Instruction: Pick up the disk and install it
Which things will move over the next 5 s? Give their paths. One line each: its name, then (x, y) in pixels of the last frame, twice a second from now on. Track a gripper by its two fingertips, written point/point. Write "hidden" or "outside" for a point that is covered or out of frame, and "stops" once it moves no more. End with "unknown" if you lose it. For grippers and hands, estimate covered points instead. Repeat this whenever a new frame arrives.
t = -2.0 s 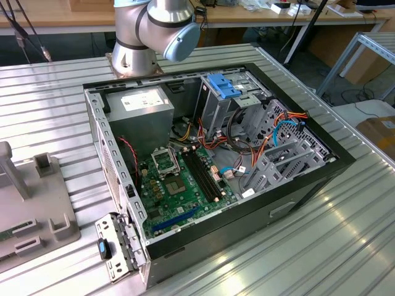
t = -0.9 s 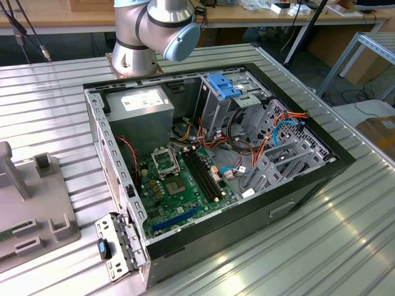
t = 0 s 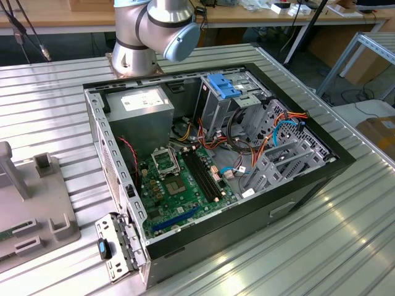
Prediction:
hard disk in blue caddy: hidden hidden hidden hidden hidden hidden hidden (2, 86) (4, 79) (7, 71) (10, 62)

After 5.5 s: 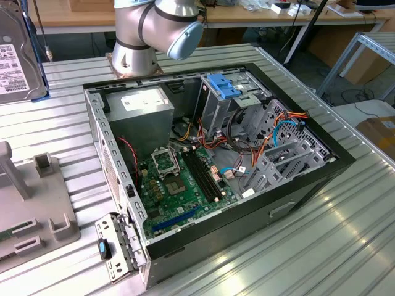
hard disk in blue caddy: (14, 54) (18, 53) (23, 52) (32, 51) (41, 50) (50, 49) (59, 48) (71, 47) (82, 46) (93, 46) (102, 45)
gripper: outside outside outside outside outside (19, 14)/(23, 25) (34, 14)/(39, 24) (49, 13)/(54, 23) (59, 13)/(64, 23) (72, 13)/(77, 22) (82, 12)/(88, 22)

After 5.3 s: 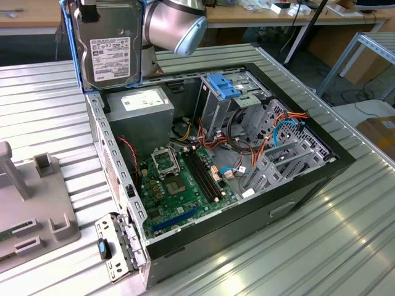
hard disk in blue caddy: (108, 44) (125, 43) (135, 42) (143, 41) (149, 41) (150, 41) (152, 42) (153, 43) (154, 44) (157, 45) (165, 48)
gripper: (89, 12)/(95, 21) (106, 12)/(112, 21) (117, 11)/(124, 20) (129, 11)/(136, 20) (131, 11)/(138, 20) (132, 12)/(139, 20) (133, 13)/(140, 21) (134, 13)/(141, 22) (136, 14)/(144, 23) (139, 15)/(146, 23) (147, 18)/(154, 27)

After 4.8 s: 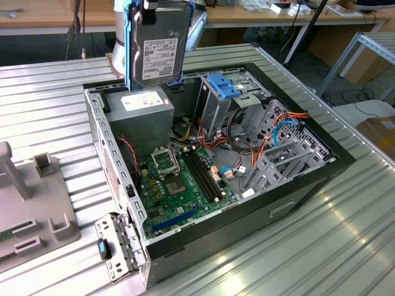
hard disk in blue caddy: (159, 45) (167, 51) (171, 56) (173, 58) (175, 60) (178, 64) (182, 69) (185, 72) (186, 74) stops
gripper: (143, 15)/(150, 24) (150, 22)/(158, 31) (154, 26)/(162, 36) (156, 28)/(164, 38) (157, 30)/(166, 40) (161, 35)/(170, 45) (166, 40)/(175, 51) (168, 43)/(177, 54) stops

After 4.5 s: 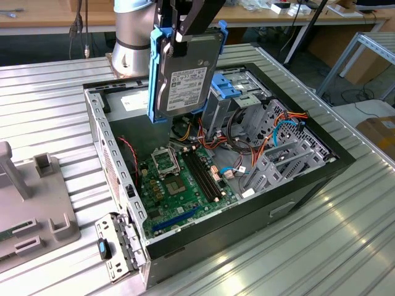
hard disk in blue caddy: (186, 74) (187, 75) (188, 76) (189, 78) (189, 79) (190, 80) (191, 82) (192, 83) (194, 85) (195, 87) (199, 93)
gripper: (169, 44)/(178, 55) (169, 45)/(179, 56) (171, 48)/(181, 59) (173, 50)/(182, 61) (173, 51)/(183, 62) (174, 51)/(183, 63) (174, 52)/(184, 63) (175, 52)/(184, 64) (175, 53)/(185, 64) (177, 56)/(187, 68) (183, 63)/(194, 76)

